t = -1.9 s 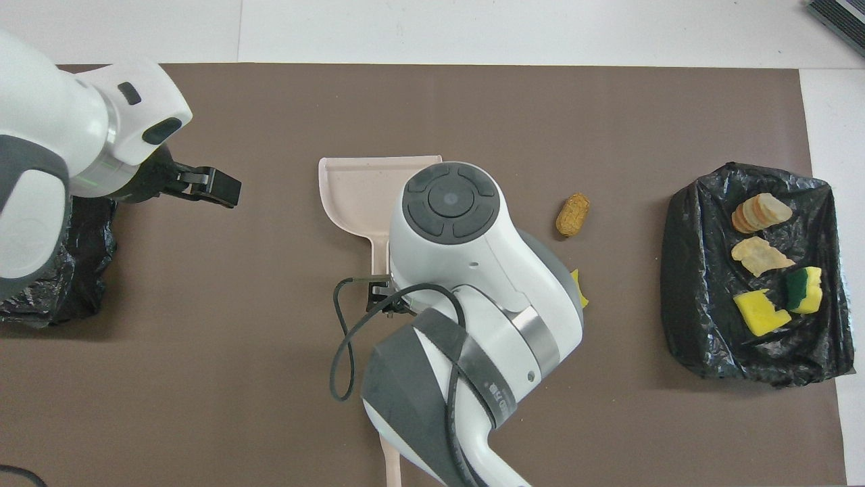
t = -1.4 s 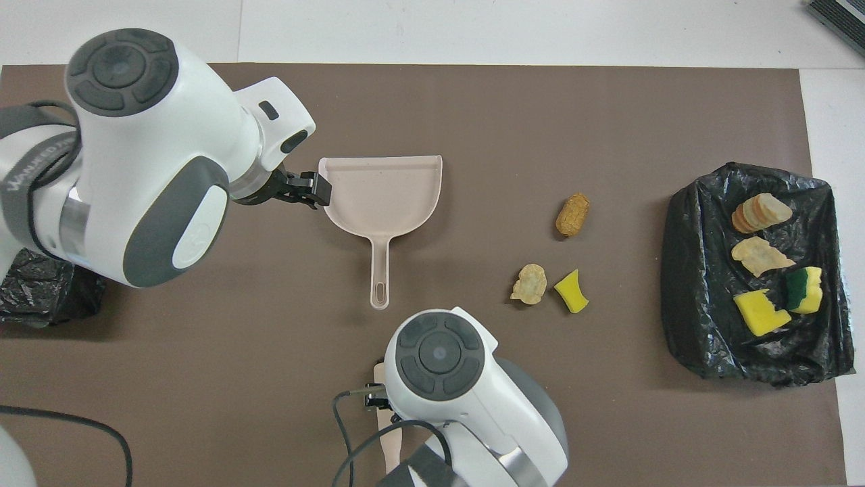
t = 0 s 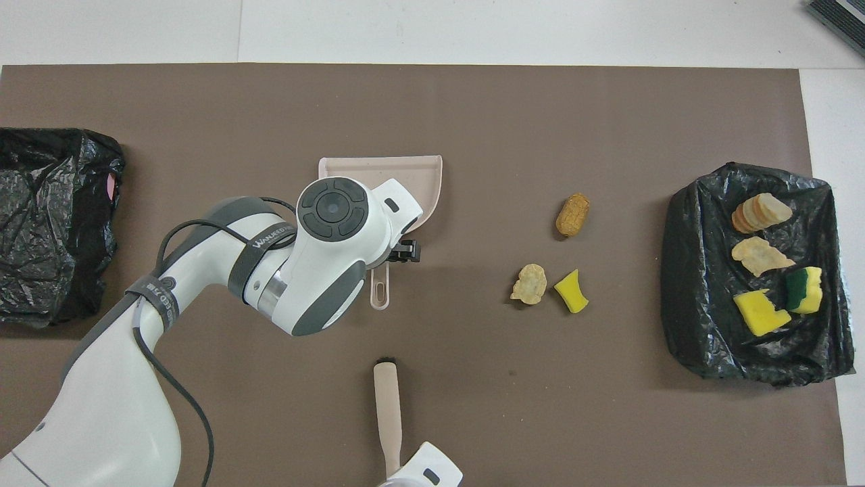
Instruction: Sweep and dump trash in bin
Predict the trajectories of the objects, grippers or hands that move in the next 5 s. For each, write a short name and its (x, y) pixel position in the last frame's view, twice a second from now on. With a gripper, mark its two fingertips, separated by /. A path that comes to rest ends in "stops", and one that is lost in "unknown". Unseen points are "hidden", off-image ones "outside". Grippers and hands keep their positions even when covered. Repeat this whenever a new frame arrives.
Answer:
pale pink dustpan: (381, 212) (381, 212) (381, 212) (386, 202) (389, 203) (397, 220) (395, 241) (402, 266) (409, 281) (411, 286) (412, 287)
beige hand brush: (391, 433) (391, 433) (392, 433) (392, 432) (404, 418) (455, 398) (540, 363) (605, 350) (599, 348) (560, 345) (509, 346)
pale bread piece: (528, 284) (528, 284) (528, 284) (528, 284) (528, 284) (528, 284) (528, 284) (528, 284) (519, 286) (498, 289) (459, 298)
yellow sponge piece: (572, 291) (572, 291) (572, 291) (572, 291) (572, 291) (572, 291) (572, 291) (572, 291) (558, 291) (528, 291) (482, 291)
robot's left gripper: (401, 254)/(351, 252) (401, 257)/(359, 255) (400, 260)/(366, 257) (385, 251)/(368, 249) (362, 246)/(347, 237) (350, 252)/(341, 237) (341, 265)/(335, 248) (347, 288)/(343, 270) (355, 306)/(351, 288) stops
robot's right gripper: outside outside outside outside (410, 480)/(395, 481) (463, 463)/(446, 462) (550, 423)/(533, 422) (618, 401)/(601, 398) (615, 392)/(599, 391) (582, 388)/(567, 388) (521, 390)/(506, 390)

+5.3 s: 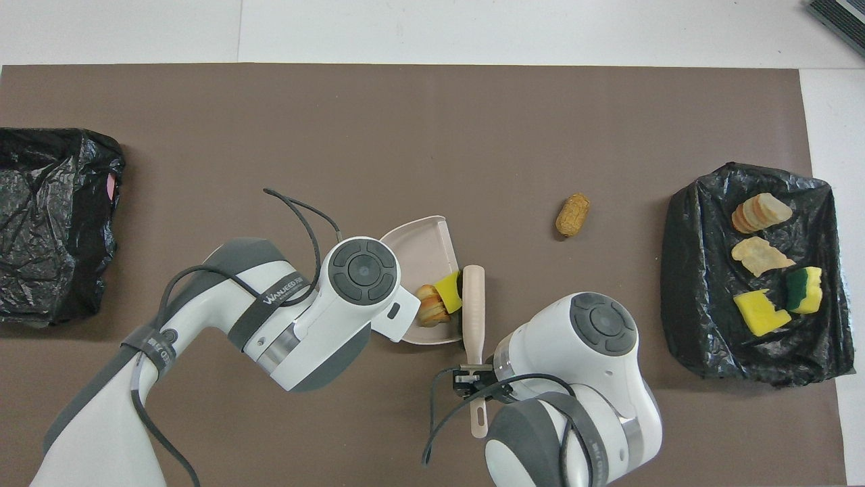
pale pink dustpan: (411, 287) (410, 287) (409, 286) (403, 281) (402, 281) (401, 281) (401, 281) (401, 281) (398, 281) (387, 276) (346, 257)
beige hand brush: (476, 348) (492, 330) (516, 309) (601, 250) (598, 246) (576, 248) (510, 271) (454, 293) (460, 291) (481, 287) (496, 295)
brown nugget: (572, 215) (572, 215) (572, 215) (572, 215) (564, 218) (539, 225) (470, 240) (419, 254) (417, 254) (411, 253) (370, 235)
pale bread piece: (430, 306) (426, 306) (423, 307) (418, 302) (418, 299) (418, 298) (417, 299) (413, 306) (407, 307) (391, 305) (345, 286)
yellow sponge piece: (449, 291) (442, 287) (434, 283) (428, 276) (428, 274) (427, 273) (425, 274) (411, 278) (406, 279) (394, 276) (351, 258)
robot's left gripper: (349, 308)/(345, 291) (349, 308)/(344, 291) (348, 307)/(344, 290) (342, 303)/(337, 287) (342, 303)/(337, 287) (342, 304)/(337, 287) (342, 304)/(337, 287) (342, 304)/(337, 287) (339, 294)/(336, 276) (334, 288)/(333, 271) (282, 262)/(283, 244)
robot's right gripper: (483, 394)/(469, 393) (471, 385)/(457, 384) (535, 359)/(520, 361) (625, 293)/(610, 296) (666, 261)/(651, 265) (601, 282)/(587, 286) (531, 308)/(518, 311) (470, 338)/(456, 341) (474, 335)/(460, 337) (498, 327)/(484, 329) (515, 343)/(499, 342)

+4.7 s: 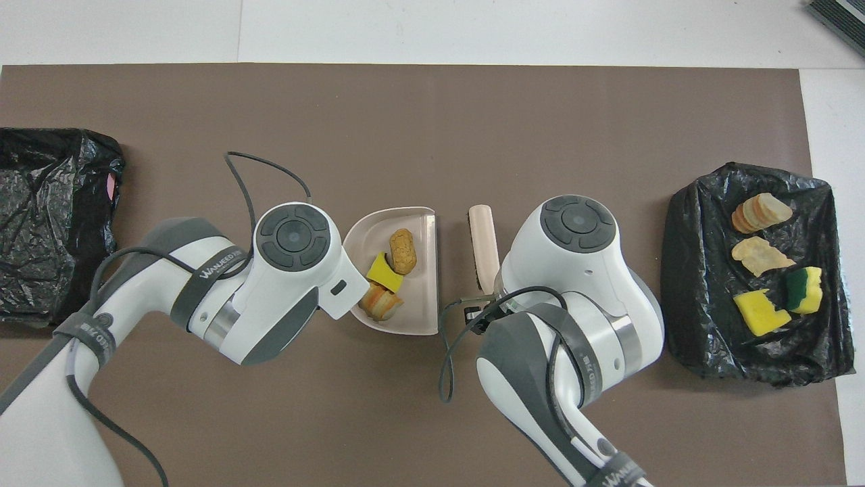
pale pink dustpan: (380, 273) (312, 247) (220, 231) (102, 215) (12, 211) (3, 212) hidden hidden hidden (27, 166) (97, 166)
beige hand brush: (491, 287) (489, 310) (443, 360) (425, 391) (427, 406) stops
brown nugget: (403, 252) (337, 225) (245, 209) (127, 192) (16, 188) hidden hidden (50, 210) (49, 211) hidden (49, 212)
pale bread piece: (380, 302) (312, 278) (226, 268) (120, 257) (12, 258) hidden hidden (32, 288) stops
yellow sponge piece: (384, 273) (317, 249) (227, 235) (115, 222) (11, 228) hidden hidden (0, 241) (0, 243) (0, 245) hidden
robot's left gripper: (315, 278)/(316, 260) (246, 252)/(246, 233) (139, 247)/(138, 227) (29, 247)/(24, 227) outside outside outside outside outside outside outside
robot's right gripper: (506, 331)/(491, 332) (497, 365)/(480, 363) (453, 417)/(437, 418) (433, 445)/(418, 445) (438, 460)/(423, 460) (435, 461)/(420, 461) (434, 463)/(419, 463) (434, 463)/(419, 463) (449, 460)/(406, 460) (456, 406)/(404, 403) (510, 326)/(458, 320)

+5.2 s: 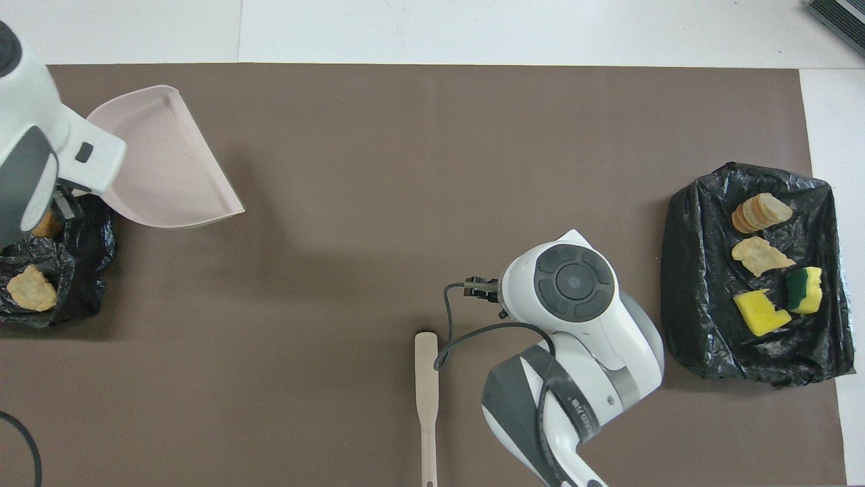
pale pink dustpan: (146, 166) (266, 171) (341, 181) (400, 189) (423, 197) (431, 200) stops
robot's left gripper: (57, 202)/(47, 182) (218, 223)/(202, 210) (324, 234)/(306, 228) (392, 240)/(374, 237) (426, 244)/(409, 241) (436, 248)/(411, 244) (434, 237)/(383, 230) (380, 230)/(323, 225) (274, 239)/(206, 229) (169, 244)/(90, 237) (93, 253)/(7, 245)
robot's right gripper: (535, 300)/(482, 292) (586, 263)/(528, 251) (655, 248)/(589, 237) (725, 244)/(652, 231) (795, 237)/(716, 222) outside/(801, 231) outside/(799, 265) outside/(790, 271) (837, 273)/(760, 275) (841, 271)/(763, 270) (850, 266)/(773, 264)

